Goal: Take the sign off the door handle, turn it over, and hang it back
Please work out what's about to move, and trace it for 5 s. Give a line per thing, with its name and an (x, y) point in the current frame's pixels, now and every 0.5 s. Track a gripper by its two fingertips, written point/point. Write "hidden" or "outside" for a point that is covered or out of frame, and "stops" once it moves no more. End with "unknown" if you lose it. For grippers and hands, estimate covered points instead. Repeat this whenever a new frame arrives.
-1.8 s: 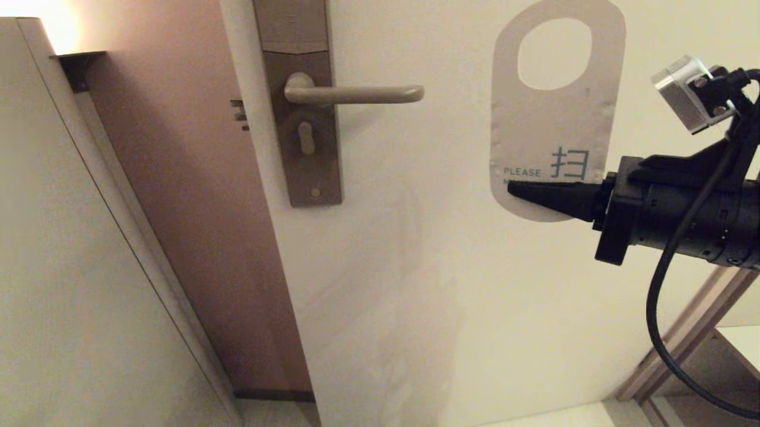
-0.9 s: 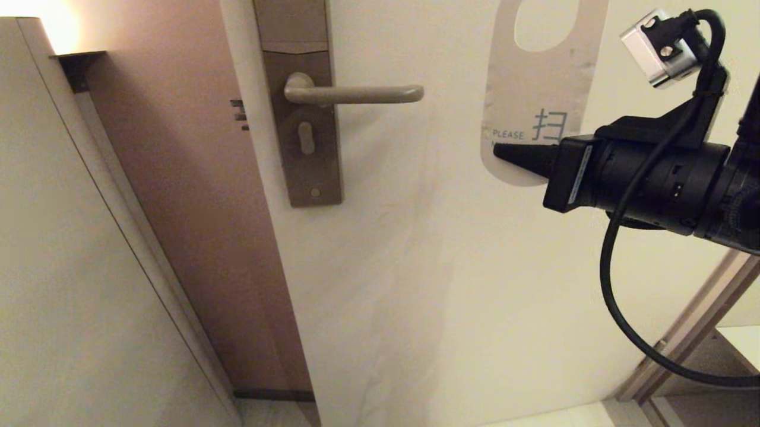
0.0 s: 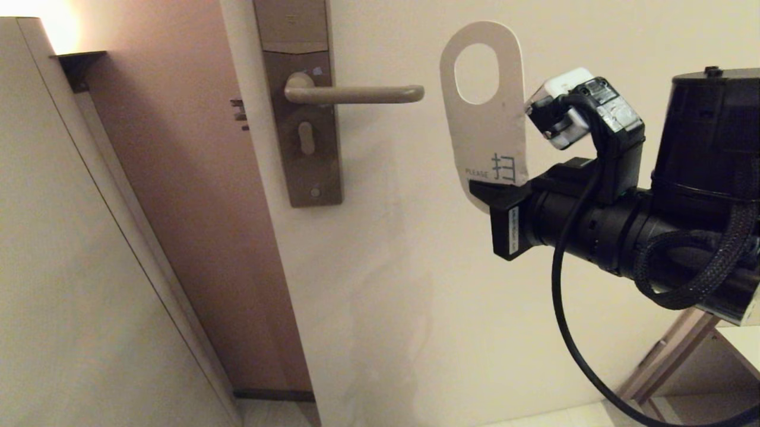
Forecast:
two-sided door hanger sign: (486, 119) (471, 126) (470, 114) (460, 107) (451, 116) (436, 125) (422, 133) (403, 139) (374, 136) (356, 139) (362, 145)
robot's right gripper: (470, 181)/(472, 180) (464, 180)/(466, 179) (469, 168)/(471, 167) (460, 163)/(462, 162) (450, 171)/(452, 170) (441, 176)/(443, 176) (427, 185)/(429, 184) (406, 191)/(409, 190) (375, 191)/(377, 190) (363, 192)/(365, 191) (343, 202)/(373, 192)

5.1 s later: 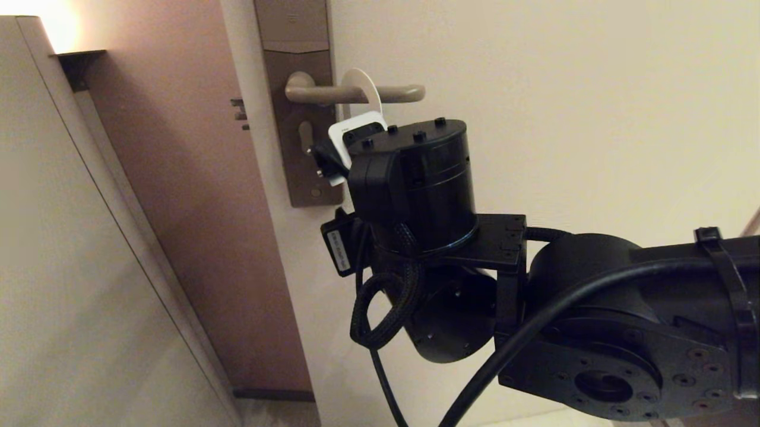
two-sided door hanger sign: (365, 147) (362, 147) (362, 147) (361, 147) (361, 147) (359, 147) (346, 146) (332, 145) (315, 146) (307, 145) (303, 144)
robot's right gripper: (337, 207)/(378, 192) (333, 220)/(401, 194) (349, 215)/(432, 187) (382, 206)/(426, 192) (379, 169)/(380, 169) (366, 172)/(367, 172) (353, 171)/(355, 171) (326, 158)/(327, 158) (316, 168)/(317, 167) (305, 180)/(306, 179) (288, 175)/(290, 174)

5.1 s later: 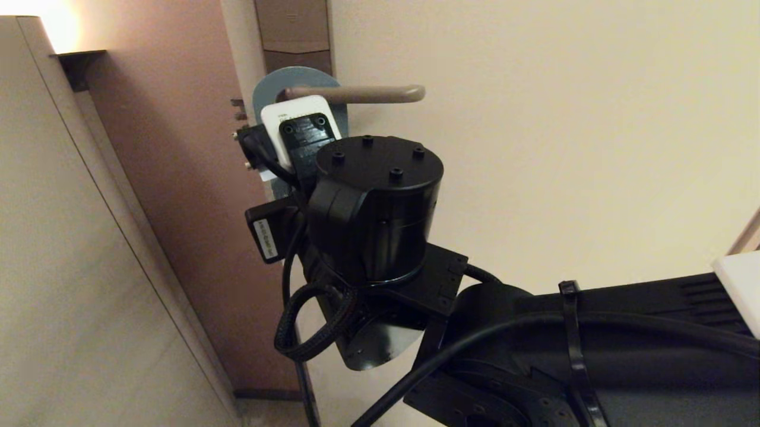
robot's right gripper: (286, 172)/(288, 172) (283, 176)/(284, 176) (289, 171)/(291, 170) (300, 157)/(302, 157) (334, 168)/(335, 167) (409, 155)/(411, 155) (494, 154)/(496, 153) (557, 178)/(559, 178) (595, 210)/(596, 210) (617, 226)/(618, 225) (627, 263)/(629, 263)

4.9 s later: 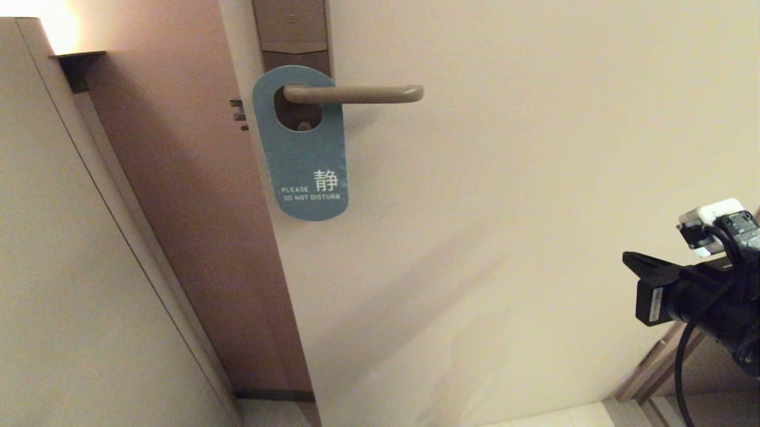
robot's right gripper: (624, 252)/(625, 252) (640, 293)/(642, 293) (656, 321)/(657, 321) (672, 338)/(673, 338) (694, 354)/(695, 353) (744, 409)/(745, 409) outside outside stops

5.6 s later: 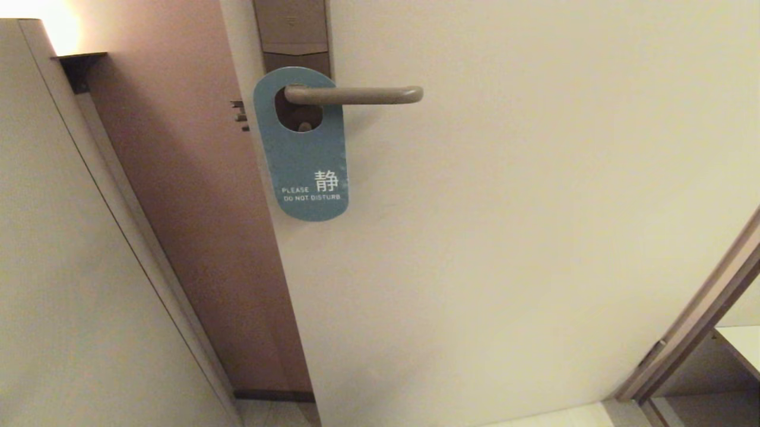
robot's left gripper: outside outside (39, 215)/(40, 215) (188, 172)/(189, 172) (237, 177)/(236, 177) (246, 182)/(246, 183) (245, 183)/(245, 183) (203, 182)/(203, 183) (200, 192)/(200, 192) (211, 184)/(206, 199) (230, 176)/(219, 205)

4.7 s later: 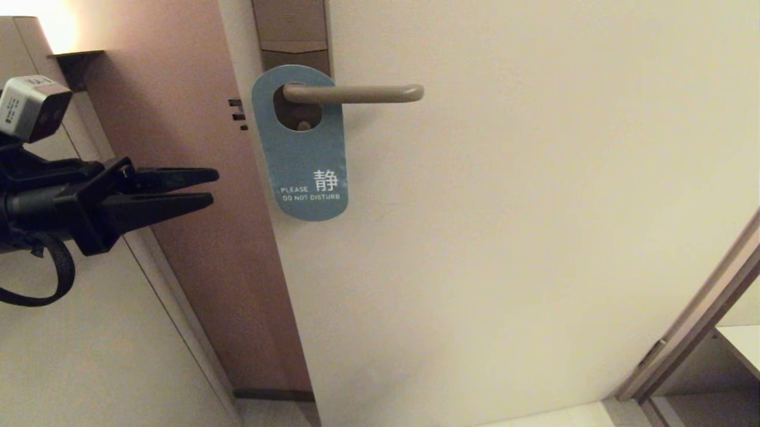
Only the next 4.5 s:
robot's left gripper: (215, 179)/(208, 200) (234, 177)/(223, 208) (246, 169)/(235, 201) (264, 174)/(253, 209) (272, 179)/(261, 214) (277, 175)/(264, 211) (281, 175)/(268, 213) (287, 176)/(273, 215) (293, 172)/(280, 211) (301, 171)/(290, 210)

